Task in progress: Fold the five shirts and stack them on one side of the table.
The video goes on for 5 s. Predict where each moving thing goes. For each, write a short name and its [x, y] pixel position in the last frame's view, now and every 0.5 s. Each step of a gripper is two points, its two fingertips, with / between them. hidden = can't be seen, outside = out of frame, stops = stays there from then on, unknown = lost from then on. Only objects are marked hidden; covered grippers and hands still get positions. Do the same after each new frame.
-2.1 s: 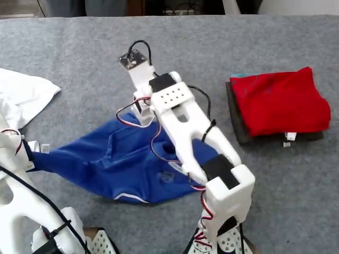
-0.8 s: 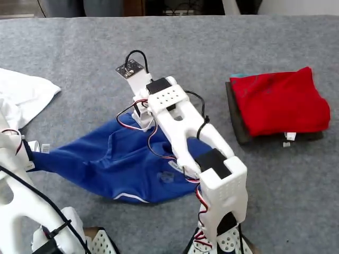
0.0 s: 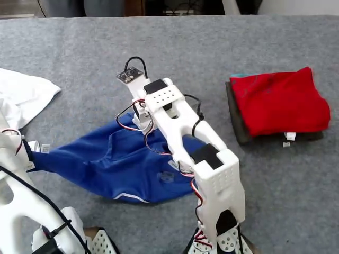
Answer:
blue T-shirt: [133, 160] [134, 156] [138, 135] [135, 112] [136, 123] [139, 155] [139, 162] stops
right gripper: [158, 124]/[162, 129] [162, 120]/[164, 123] [176, 93]/[178, 96] [195, 74]/[197, 77] [206, 103]/[211, 106] [212, 159]/[223, 163] [176, 159]/[191, 166] [168, 130]/[180, 140] [172, 114]/[184, 123] [169, 103]/[179, 114] [166, 93]/[175, 104]

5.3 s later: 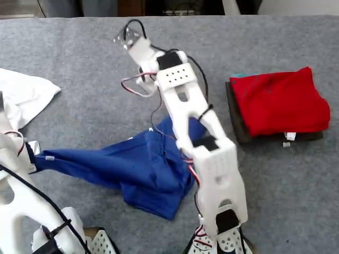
blue T-shirt: [140, 163] [140, 163] [140, 164] [140, 164] [140, 164] [140, 164] [140, 164] [140, 164] [139, 161] [136, 154] [134, 149]
right gripper: [164, 86]/[172, 98] [170, 92]/[179, 104] [175, 106]/[184, 116] [172, 146]/[185, 156] [169, 187]/[186, 196] [173, 170]/[188, 180] [178, 157]/[191, 168] [177, 168]/[184, 174] [176, 156]/[180, 160] [175, 110]/[179, 116] [181, 72]/[185, 81]

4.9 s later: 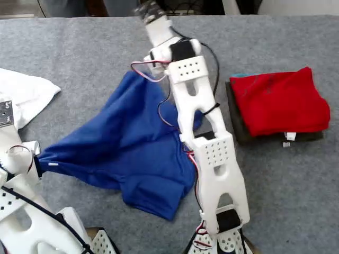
blue T-shirt: [134, 149] [132, 149] [132, 149] [132, 149] [132, 149] [133, 148] [133, 128] [129, 119] stops
right gripper: [175, 73]/[179, 80] [207, 70]/[210, 82] [205, 119]/[210, 133] [190, 149]/[195, 164] [177, 162]/[180, 171] [178, 148]/[179, 153] [184, 104]/[185, 108] [186, 80]/[186, 84] [186, 98]/[187, 108] [172, 124]/[171, 136] [159, 139]/[158, 148]

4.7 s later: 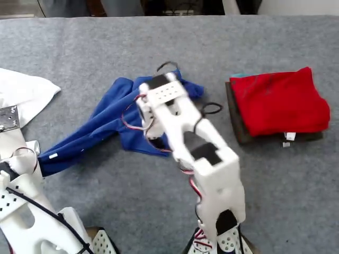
blue T-shirt: [129, 119] [129, 119] [127, 115] [135, 123] [144, 132] [153, 142] [141, 139] [135, 105] [132, 88] [139, 109] [144, 122]
left gripper: [39, 168]/[40, 171] [39, 168]/[40, 171] [34, 160]/[35, 164] [30, 150]/[31, 154] [26, 139]/[27, 143] [21, 129]/[24, 133] [35, 104]/[38, 107] [19, 60]/[22, 63] [22, 57]/[24, 60] [44, 101]/[46, 105] [62, 141]/[64, 145]
right gripper: [162, 137]/[160, 149] [158, 140]/[156, 148] [168, 128]/[167, 132] [193, 103]/[192, 107] [222, 75]/[220, 79] [251, 47]/[248, 51] [206, 52]/[203, 56] [198, 4]/[195, 8] [194, 2]/[191, 5] [205, 53]/[204, 57] [212, 108]/[212, 111]

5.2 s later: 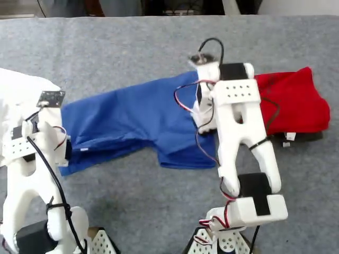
left gripper: [67, 154]/[68, 158] [69, 160]/[70, 164] [70, 155]/[66, 165] [68, 137]/[67, 146] [66, 118]/[68, 128] [56, 117]/[58, 126] [64, 122]/[65, 131] [74, 159]/[74, 166] [63, 146]/[62, 155] [71, 121]/[72, 130] [70, 115]/[72, 124]
right gripper: [212, 132]/[212, 135] [213, 148]/[213, 151] [216, 131]/[217, 142] [207, 112]/[208, 121] [199, 93]/[199, 100] [200, 86]/[200, 92] [200, 77]/[200, 84] [204, 77]/[204, 84] [207, 77]/[207, 84] [209, 76]/[209, 83] [211, 91]/[211, 97]

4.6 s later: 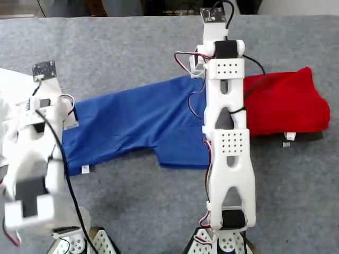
blue T-shirt: [141, 124] [141, 123] [141, 123] [141, 123] [141, 123] [141, 123] [141, 123] [141, 124] [140, 124] [138, 122] [136, 120]
left gripper: [74, 115]/[75, 124] [69, 115]/[71, 124] [67, 119]/[68, 128] [66, 125]/[67, 133] [70, 134]/[71, 142] stops
right gripper: [210, 76]/[210, 83] [211, 95]/[211, 101] [211, 86]/[212, 93] [210, 92]/[214, 98] [209, 145]/[218, 152] [197, 172]/[212, 178] [188, 169]/[201, 174] [191, 167]/[198, 170] [194, 159]/[198, 160] [193, 143]/[197, 145] [188, 125]/[191, 128]

